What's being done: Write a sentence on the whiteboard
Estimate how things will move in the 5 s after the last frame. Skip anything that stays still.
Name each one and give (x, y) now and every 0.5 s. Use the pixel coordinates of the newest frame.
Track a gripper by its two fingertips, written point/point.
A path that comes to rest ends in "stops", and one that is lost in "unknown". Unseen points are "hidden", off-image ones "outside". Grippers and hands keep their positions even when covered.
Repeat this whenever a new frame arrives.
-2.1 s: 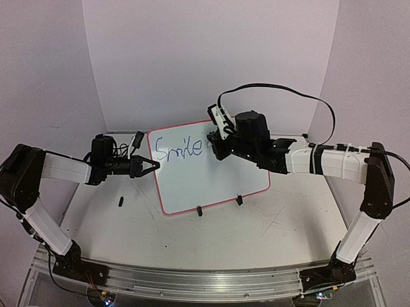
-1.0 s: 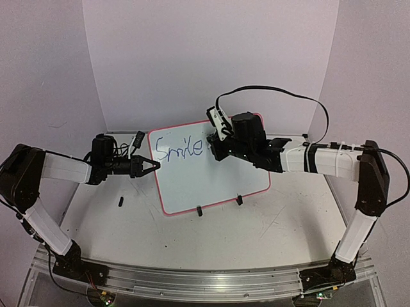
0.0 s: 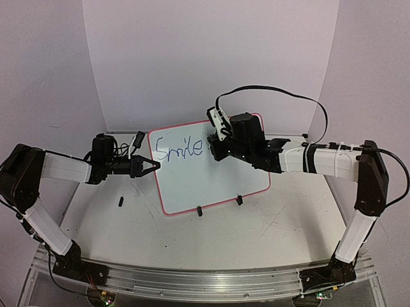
marker pen: (211, 140) (202, 140) (190, 163) (178, 166) (176, 167) (175, 168) (174, 170) (174, 176) (181, 181) stops
robot's right gripper: (209, 139)/(211, 138) (194, 142)/(196, 141) (185, 160)/(187, 158) (170, 165)/(172, 163) (170, 168)/(171, 167) (176, 167)/(178, 165) (172, 166)/(174, 164) (172, 174)/(174, 172) (180, 178)/(181, 176) (180, 180)/(181, 179) (172, 185)/(174, 183)

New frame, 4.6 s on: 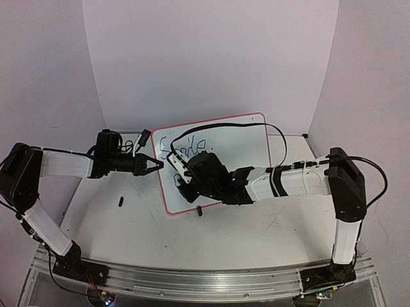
robot's right gripper: (179, 180)/(181, 179) (171, 184)/(173, 182) (175, 184)/(177, 182) (183, 178)/(185, 176) (182, 178)/(184, 177) (182, 177)/(184, 176) (183, 179)/(185, 178) (183, 181)/(184, 180) (181, 187)/(182, 185) (182, 181)/(184, 179) (181, 176)/(183, 174)

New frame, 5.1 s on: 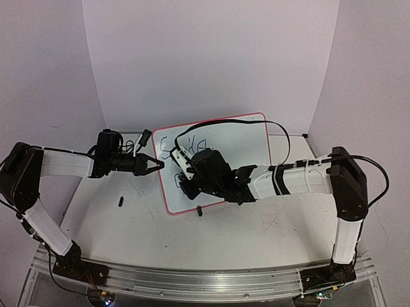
marker pen: (183, 180) (184, 183) (183, 187) (180, 187) (183, 178) (190, 168) (191, 164) (191, 171) (191, 180) (191, 185) (190, 179)
robot's right gripper: (181, 176)/(183, 175) (182, 179)/(184, 178) (182, 184)/(184, 182) (173, 189)/(175, 187) (187, 164)/(189, 162) (187, 164)/(189, 162) (189, 160)/(191, 159) (186, 161)/(188, 160) (187, 175)/(189, 173) (189, 186)/(191, 184) (187, 176)/(189, 174)

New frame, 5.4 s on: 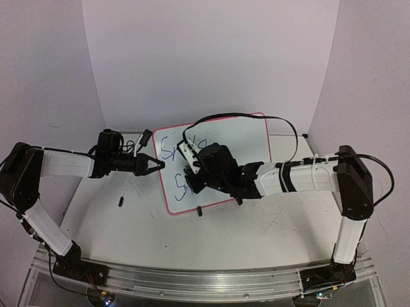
marker pen: (188, 173) (189, 172) (191, 175) (196, 182) (200, 184) (204, 164) (201, 164) (199, 166) stops
robot's right gripper: (186, 170)/(188, 168) (187, 169)/(189, 167) (191, 171)/(193, 169) (194, 179)/(196, 177) (197, 184)/(199, 183) (203, 159)/(204, 158) (196, 163)/(198, 161) stops

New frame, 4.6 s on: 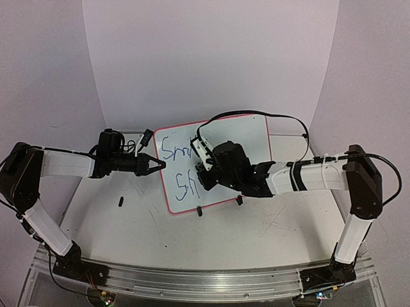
marker pen: (200, 169) (201, 168) (201, 172) (199, 175) (200, 180) (202, 182) (204, 176) (206, 172) (205, 177) (205, 181) (205, 184)
robot's right gripper: (198, 167)/(200, 165) (199, 165)/(200, 163) (197, 171)/(199, 169) (197, 174)/(199, 172) (198, 177)/(200, 176) (201, 186)/(202, 184) (203, 168)/(205, 167) (203, 169)/(205, 168) (202, 170)/(204, 169) (202, 179)/(204, 178) (203, 183)/(205, 182)

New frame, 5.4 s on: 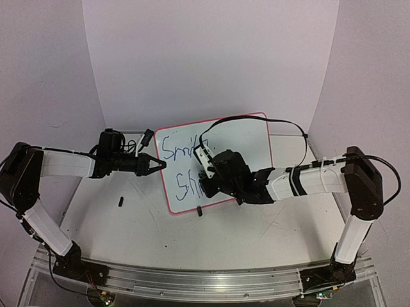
marker pen: (202, 177) (202, 178) (205, 184) (203, 179) (202, 176) (205, 173) (209, 175) (212, 179) (215, 177) (218, 170) (216, 173)
robot's right gripper: (201, 174)/(203, 173) (201, 175)/(203, 173) (203, 183)/(205, 182) (202, 181)/(204, 179) (201, 172)/(203, 171) (204, 170)/(206, 169) (207, 172)/(209, 171) (210, 180)/(212, 179) (214, 168)/(216, 167) stops

